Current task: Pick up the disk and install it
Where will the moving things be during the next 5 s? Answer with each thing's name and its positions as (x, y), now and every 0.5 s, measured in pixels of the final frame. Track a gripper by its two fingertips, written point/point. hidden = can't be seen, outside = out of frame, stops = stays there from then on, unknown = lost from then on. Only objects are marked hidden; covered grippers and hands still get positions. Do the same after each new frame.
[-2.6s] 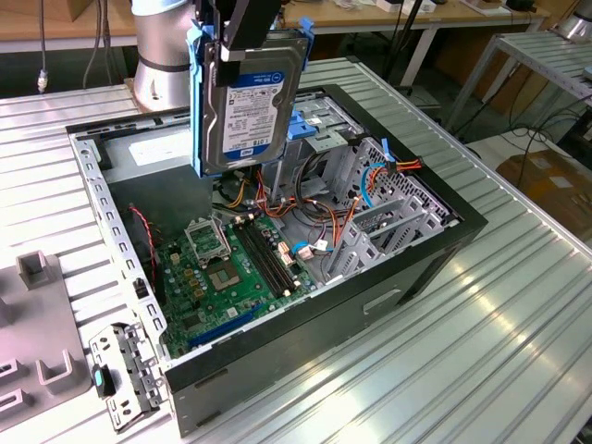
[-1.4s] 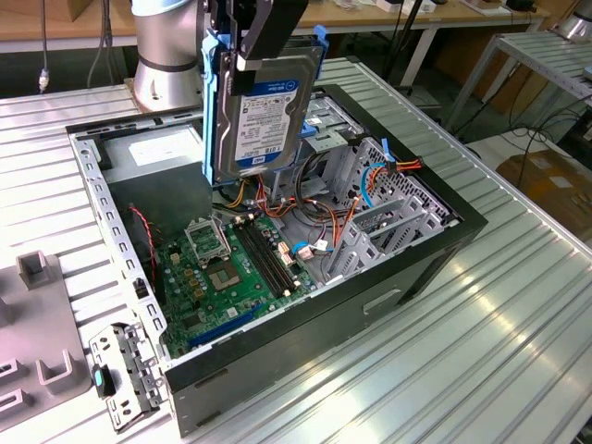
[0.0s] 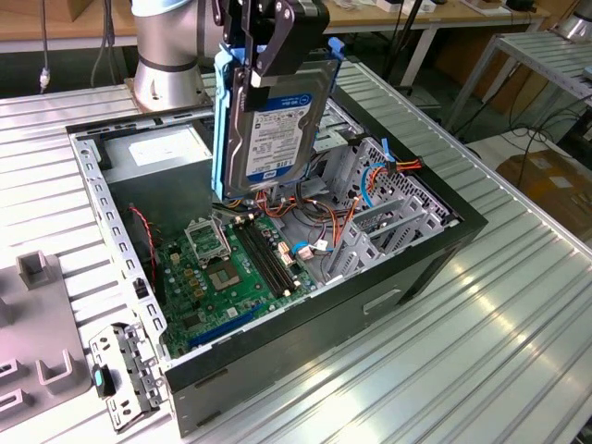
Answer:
hard disk in blue caddy: (275, 122) (289, 124) (303, 125) (317, 127) (331, 128) (343, 129) (354, 134) (365, 141) (374, 143) (382, 146) (389, 150)
gripper: (239, 90)/(253, 107) (248, 100)/(262, 118) (258, 105)/(273, 123) (279, 102)/(294, 119) (302, 98)/(317, 115) (316, 97)/(332, 114) (329, 106)/(346, 122) (343, 113)/(361, 130) (358, 115)/(375, 132) (375, 115)/(392, 132) (383, 122)/(400, 138)

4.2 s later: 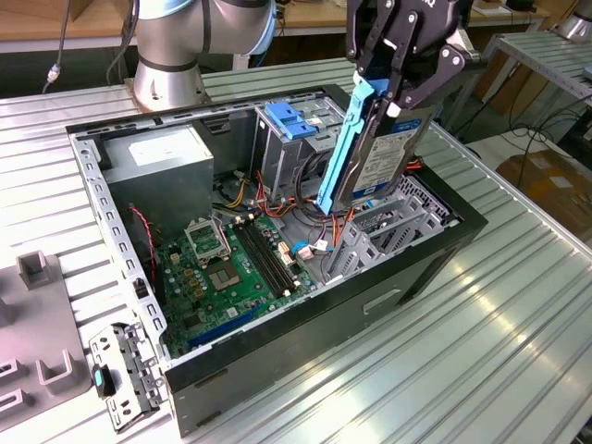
hard disk in blue caddy: (377, 144) (385, 148) (392, 151) (399, 155) (403, 159) (406, 163) (409, 168) (410, 171) (409, 173) stops
gripper: (364, 115)/(381, 132) (380, 117)/(398, 133) (384, 125)/(402, 141) (391, 128)/(409, 144) (397, 134)/(415, 150) (402, 139)/(420, 154) (404, 146)/(422, 161) (404, 146)/(421, 162) (401, 144)/(419, 159) (401, 146)/(418, 161) (399, 150)/(416, 165)

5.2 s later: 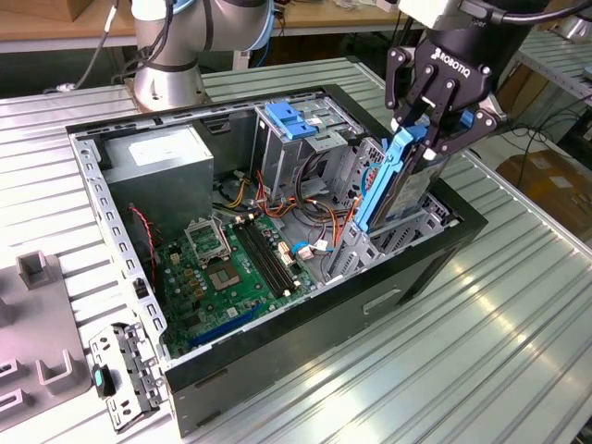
hard disk in blue caddy: (406, 178) (403, 183) (399, 188) (395, 194) (392, 199) (390, 203) (387, 209) (382, 220) (375, 236) stops
gripper: (398, 152)/(415, 167) (394, 160)/(410, 175) (391, 167)/(407, 182) (388, 173)/(403, 188) (384, 180)/(400, 195) (382, 186)/(397, 201) (382, 186)/(396, 201) (380, 183)/(399, 202) (379, 191)/(393, 206) (382, 205)/(382, 206) (382, 205)/(382, 206)

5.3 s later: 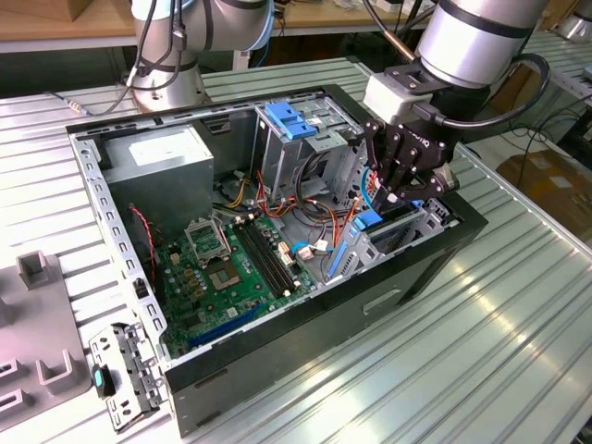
gripper: (382, 205)/(383, 206) (382, 205)/(383, 206) (385, 204)/(385, 205) (389, 203)/(389, 203) (394, 201)/(394, 201) (402, 197)/(403, 197) (405, 195)/(405, 196) (408, 193)/(408, 193) (413, 190)/(414, 191) (417, 189)/(418, 189) (419, 188)/(419, 188)

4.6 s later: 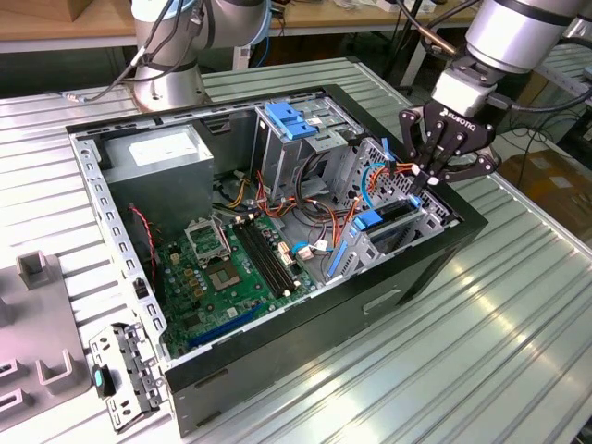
gripper: (418, 189)/(418, 189) (419, 188)/(419, 188) (421, 186)/(421, 186) (421, 186)/(422, 186) (421, 186)/(422, 186) (422, 184)/(423, 185) (427, 179)/(427, 179) (432, 175)/(432, 176) (435, 173)/(436, 173) (437, 172)/(437, 172) (433, 164)/(434, 164)

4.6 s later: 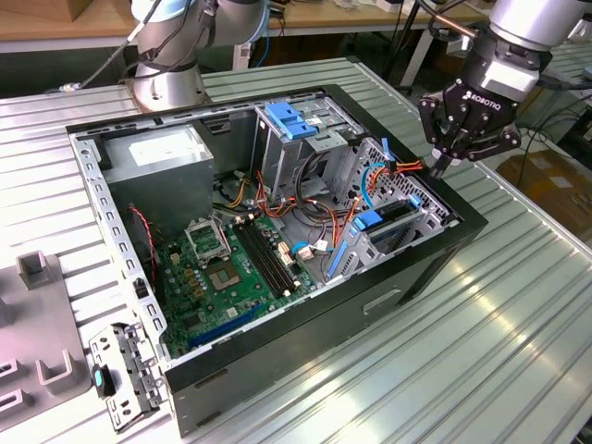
gripper: (437, 171)/(437, 171) (433, 163)/(433, 164) (429, 158)/(430, 158) (427, 152)/(428, 153) (427, 152)/(427, 152) (427, 152)/(428, 152) (425, 151)/(430, 153) (422, 152)/(432, 156) (421, 153)/(434, 157) (417, 158)/(433, 161) (418, 160)/(428, 162)

